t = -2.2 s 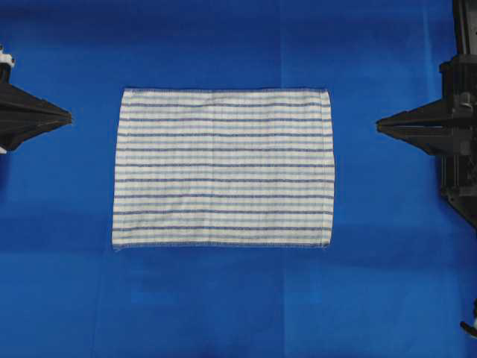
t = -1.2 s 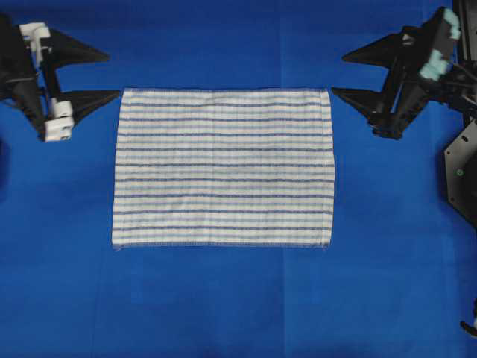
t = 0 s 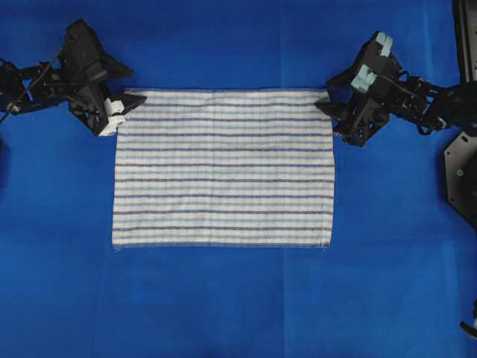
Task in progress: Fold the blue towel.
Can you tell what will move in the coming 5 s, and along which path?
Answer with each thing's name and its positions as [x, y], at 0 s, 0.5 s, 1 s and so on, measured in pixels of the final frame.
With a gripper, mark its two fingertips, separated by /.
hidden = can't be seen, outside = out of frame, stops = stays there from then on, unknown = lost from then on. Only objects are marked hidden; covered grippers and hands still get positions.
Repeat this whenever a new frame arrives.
blue striped towel: [224, 169] [224, 164] [224, 160] [224, 160] [225, 173] [224, 196] [223, 200] [222, 203] stops
robot's left gripper: [131, 75]/[143, 100] [137, 88]/[138, 91] [135, 81]/[137, 85] [136, 84]/[137, 88] [131, 122]/[132, 126] [124, 176]/[123, 180] [135, 207]/[134, 212] [135, 197]/[128, 243] [129, 176]/[123, 222] [131, 133]/[133, 176] [131, 142]/[134, 180]
robot's right gripper: [319, 103]/[330, 87] [322, 98]/[323, 97] [324, 87]/[325, 85] [326, 91]/[327, 89] [332, 119]/[332, 117] [331, 175]/[331, 173] [321, 207]/[322, 205] [323, 215]/[324, 209] [318, 221]/[324, 177] [319, 168]/[333, 128] [313, 176]/[328, 139]

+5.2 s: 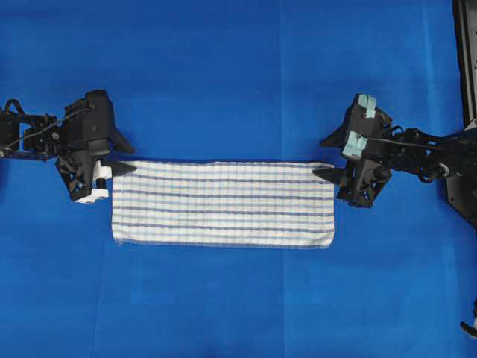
blue striped towel: [223, 204] [223, 201] [221, 192] [221, 159] [237, 139] [254, 120] [267, 117] [270, 116] [252, 121] [239, 131] [225, 131]
robot's left gripper: [131, 151]/[133, 170] [131, 159]/[132, 162] [128, 152]/[129, 156] [113, 145]/[114, 150] [163, 168]/[163, 173] [243, 192]/[243, 196] [291, 206]/[291, 210] [293, 212]/[293, 217] [253, 211]/[253, 216] [224, 201]/[225, 216] [209, 195]/[214, 238]
robot's right gripper: [316, 170]/[325, 147] [320, 166]/[320, 165] [318, 155]/[318, 155] [327, 146]/[327, 145] [310, 92]/[311, 92] [295, 34]/[296, 33] [267, 15]/[268, 14] [264, 15]/[264, 15] [244, 19]/[244, 19] [225, 27]/[226, 26] [199, 54]/[221, 16]

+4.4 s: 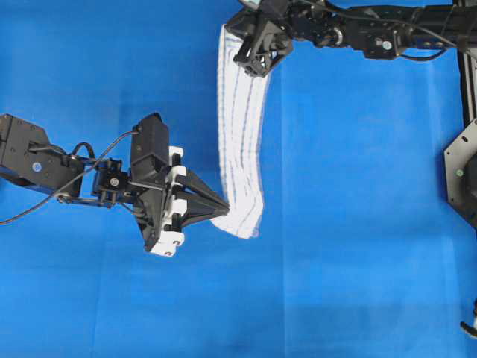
blue striped towel: [241, 131] [226, 131] [223, 135] [221, 137] [221, 137] [221, 137] [221, 137] [221, 137] [221, 134] [221, 132] [220, 129]
robot's left gripper: [227, 206]/[227, 212] [215, 194]/[219, 238] [169, 186]/[173, 231] [154, 100]/[162, 149] [161, 51]/[175, 103] [180, 1]/[201, 47] [191, 3]/[213, 42] [194, 15]/[214, 49] [206, 35]/[208, 39] [206, 35]/[208, 39] [203, 25]/[205, 29]
robot's right gripper: [228, 25]/[228, 25] [201, 51]/[218, 21] [201, 49]/[222, 8] [241, 54]/[262, 11] [273, 63]/[294, 18] [259, 55]/[282, 14] [250, 59]/[273, 23] [249, 62]/[271, 28] [257, 49]/[258, 47] [251, 46]/[252, 45] [248, 41]/[249, 39]

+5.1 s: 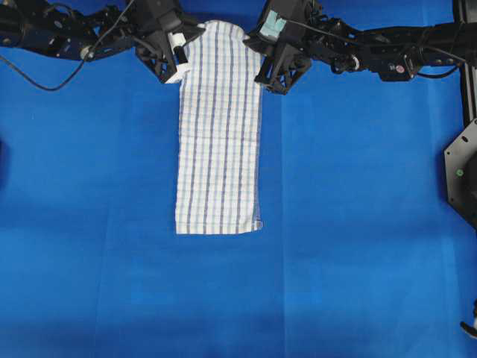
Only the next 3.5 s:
blue striped towel: [220, 129] [220, 145] [218, 168] [218, 172] [218, 177] stops
robot's left gripper: [203, 27]/[205, 32] [200, 62]/[201, 67] [198, 143]/[198, 148] [191, 184]/[190, 189] [190, 193]/[189, 198] [194, 209]/[193, 221] [180, 193]/[175, 237] [144, 176]/[133, 225]
robot's right gripper: [247, 43]/[248, 41] [249, 75]/[249, 74] [242, 134]/[242, 133] [244, 169]/[244, 167] [247, 181]/[248, 179] [248, 196]/[249, 192] [241, 218]/[254, 173] [270, 208]/[275, 155]

